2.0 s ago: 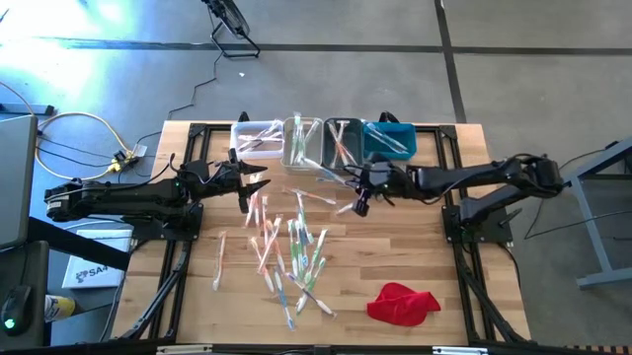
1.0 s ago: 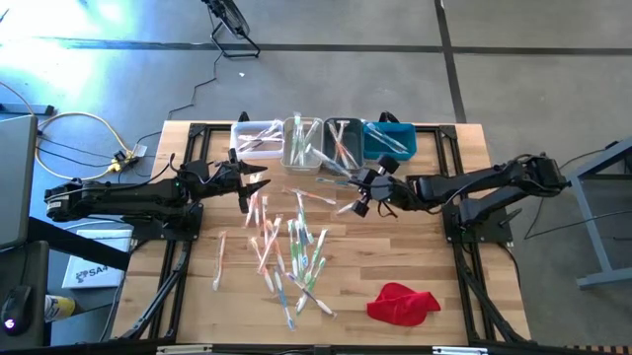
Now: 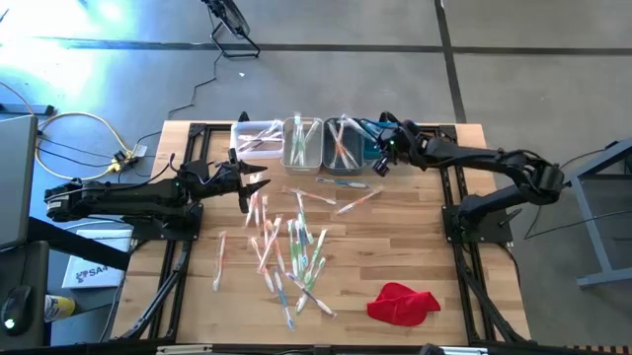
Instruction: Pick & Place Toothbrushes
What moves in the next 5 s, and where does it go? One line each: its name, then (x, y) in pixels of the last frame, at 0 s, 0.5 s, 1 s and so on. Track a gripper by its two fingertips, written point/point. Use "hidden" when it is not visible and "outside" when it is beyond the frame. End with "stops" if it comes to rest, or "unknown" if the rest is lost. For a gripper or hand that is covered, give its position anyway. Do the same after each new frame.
wrapped blue toothbrush: (362, 131) (373, 127) (382, 130) stops
robot's right gripper: (381, 146)/(381, 146) (392, 140)/(392, 140) (403, 143)/(403, 142) (405, 147)/(405, 146) (405, 146)/(405, 146) (401, 144)/(404, 141) (397, 145)/(400, 140) (385, 142)/(388, 137) (374, 144)/(377, 139) (368, 157)/(371, 152) (363, 169)/(365, 164)

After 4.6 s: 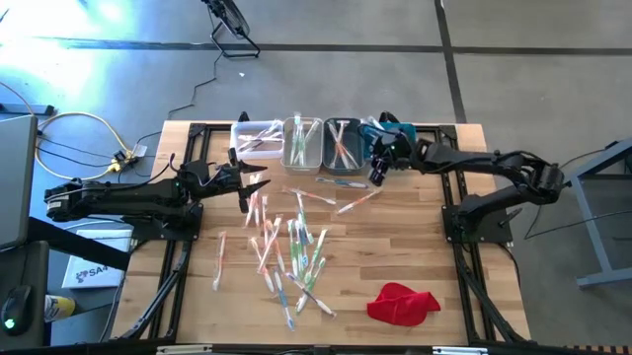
robot's right gripper: (367, 159)/(370, 154) (362, 171)/(365, 165) (360, 182)/(362, 176) (358, 185)/(361, 179) (358, 185)/(360, 180) (355, 195)/(356, 189) (351, 189)/(354, 183) (351, 189)/(354, 183) (352, 184)/(355, 176) (356, 199)/(359, 187) (357, 208)/(360, 197)

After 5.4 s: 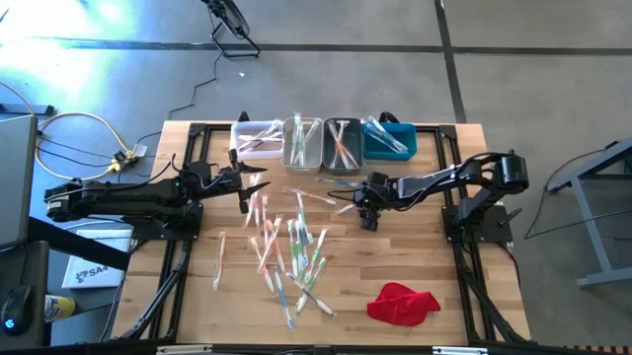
wrapped orange toothbrush: (359, 201) (358, 203) (356, 204) (348, 205) (330, 200) (318, 171) (323, 142) (336, 124) (336, 133) (340, 134) (341, 134)
robot's right gripper: (360, 211)/(362, 199) (361, 209)/(362, 203) (361, 208)/(361, 207) (353, 211)/(353, 211) (336, 205)/(336, 205) (323, 177)/(324, 176) (331, 147)/(331, 146) (341, 133)/(341, 132) (339, 139)/(340, 138) (344, 138)/(345, 137) (343, 140)/(347, 137)

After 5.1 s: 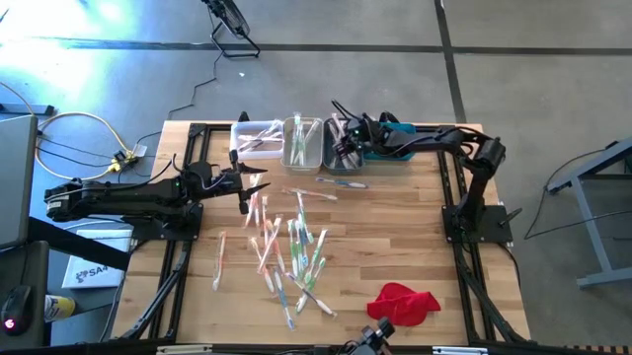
robot's right gripper: (342, 140)/(347, 137) (334, 139)/(338, 136) (321, 171)/(322, 167) (319, 194)/(320, 189) (324, 203)/(324, 198) (363, 196)/(365, 190) (370, 199)/(373, 194) (367, 196)/(370, 192) (368, 189)/(372, 184) (362, 190)/(368, 181) (360, 185)/(366, 177)

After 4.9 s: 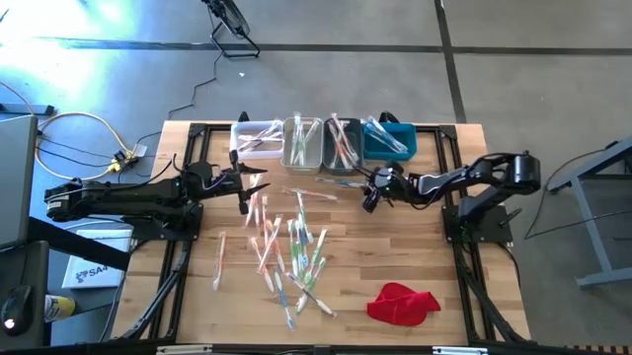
wrapped blue toothbrush: (342, 182) (342, 182) (342, 182) (342, 182) (342, 182) (342, 182) (342, 184) (343, 189) (344, 187) (346, 174) (351, 162)
robot's right gripper: (360, 187)/(366, 178) (359, 185)/(365, 177) (359, 186)/(365, 178) (359, 187)/(365, 179) (359, 187)/(365, 178) (358, 189)/(364, 181) (356, 187)/(360, 181) (357, 194)/(357, 193) (355, 202)/(356, 202) (355, 192)/(356, 191) (366, 180)/(366, 179)

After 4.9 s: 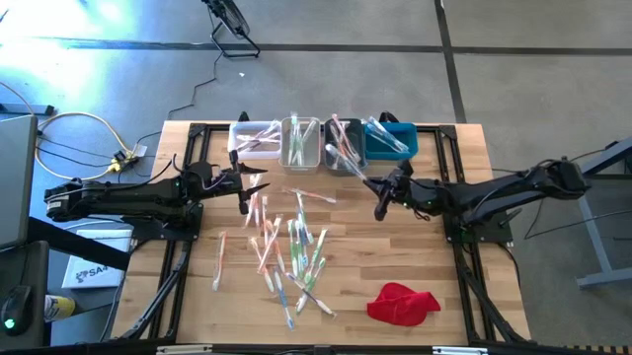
wrapped blue toothbrush: (348, 164) (359, 156) (369, 150) (381, 150) (392, 150) stops
robot's right gripper: (363, 181)/(364, 181) (376, 176)/(376, 175) (383, 165)/(383, 165) (401, 156)/(402, 155) (409, 160)/(409, 160) (409, 154)/(409, 153) (409, 150)/(413, 145) (399, 151)/(404, 146) (367, 174)/(368, 171) (349, 182)/(349, 181) (340, 178)/(340, 178)

